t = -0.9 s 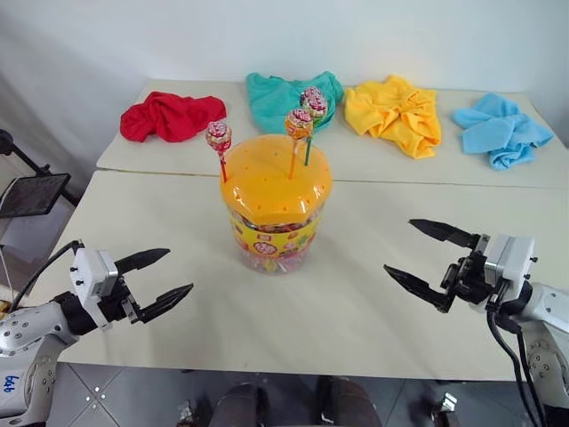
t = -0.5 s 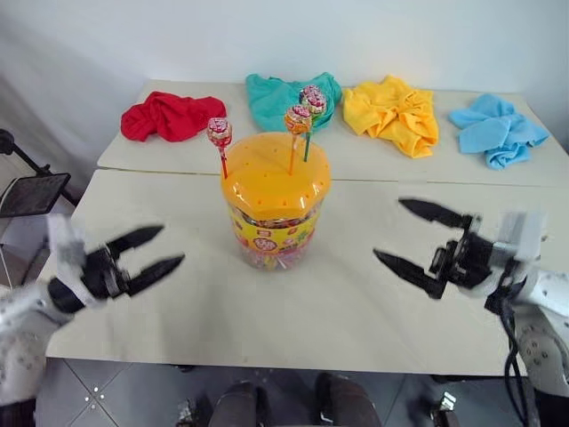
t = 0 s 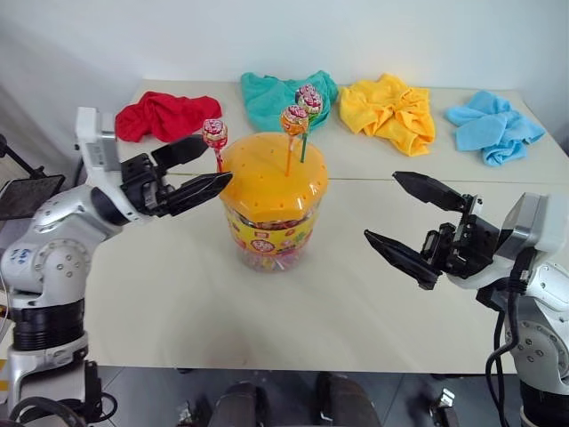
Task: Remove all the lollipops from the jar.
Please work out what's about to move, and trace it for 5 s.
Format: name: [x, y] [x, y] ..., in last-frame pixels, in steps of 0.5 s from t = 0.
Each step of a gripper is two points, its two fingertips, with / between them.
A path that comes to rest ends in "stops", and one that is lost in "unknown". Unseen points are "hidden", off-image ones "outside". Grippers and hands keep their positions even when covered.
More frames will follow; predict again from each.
red lollipop: [216, 146] [184, 103] [142, 179] [127, 274] [132, 268] [123, 271] [121, 272] [121, 272] [129, 268] [121, 275] [121, 275]
green lollipop: [308, 121] [310, 122] [308, 124] [301, 123] [298, 122] [284, 122] [281, 122] [284, 119] [419, 124] [466, 259] hidden
orange lollipop: [293, 134] [293, 137] [292, 139] [286, 138] [283, 137] [268, 137] [265, 137] [271, 137] [282, 137] [263, 136] [264, 137]
purple lollipop: [303, 107] [302, 106] [299, 107] [293, 108] [293, 108] [281, 106] [277, 106] [280, 105] [296, 106] [277, 106] [278, 106]
left gripper: [212, 140]/[233, 175] [196, 105]/[206, 116] [156, 182]/[160, 184] [124, 270]/[137, 277] [128, 210]/[141, 229] [143, 149]/[150, 176] [137, 154]/[138, 186] [128, 163]/[126, 200] [166, 184]/[163, 233] [195, 219]/[192, 269] [181, 204]/[179, 250]
right gripper: [393, 174]/[365, 231] [390, 172]/[361, 231] [365, 205]/[353, 267] [346, 236]/[348, 298] [395, 182]/[377, 241] [363, 142]/[342, 196] [313, 134]/[297, 170] [282, 135]/[274, 149] [404, 142]/[401, 148] [451, 256]/[449, 261] [376, 214]/[374, 220]

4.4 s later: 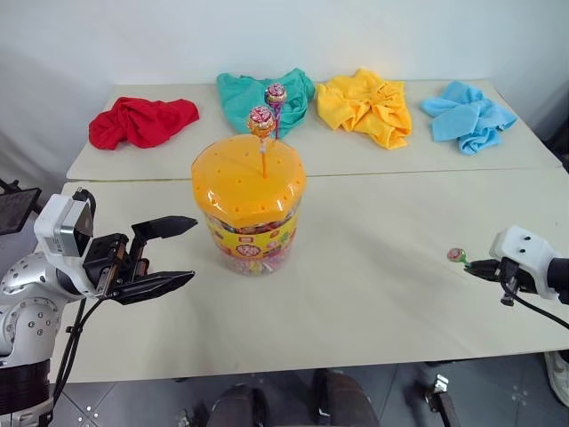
green lollipop: [466, 259] hidden hidden hidden [445, 256] [444, 254] [444, 254] hidden hidden [444, 254] [444, 254]
orange lollipop: [262, 135] [264, 137] [265, 138] [293, 118] [411, 179] [449, 265] [446, 278] hidden hidden [446, 279] [445, 279]
purple lollipop: [276, 106] [277, 106] [278, 106] [279, 106] [275, 105] [270, 105] [278, 102] [287, 92] [296, 81] [353, 80] [403, 188]
left gripper: [197, 222]/[195, 273] [184, 207]/[182, 254] [170, 192]/[169, 235] [161, 179]/[161, 220] [192, 199]/[191, 251] [172, 199]/[173, 249] [128, 185]/[133, 224] [125, 175]/[129, 213] [122, 165]/[126, 203] [134, 172]/[136, 213] [166, 216]/[169, 259]
right gripper: [466, 264]/[464, 269] [391, 223]/[389, 228] [317, 181]/[314, 187] [280, 127]/[277, 134] [404, 184]/[400, 190] [439, 220]/[431, 240] [396, 148]/[384, 183] [349, 121]/[341, 143] [302, 93]/[297, 103] [339, 85]/[335, 94] [403, 185]/[400, 205]

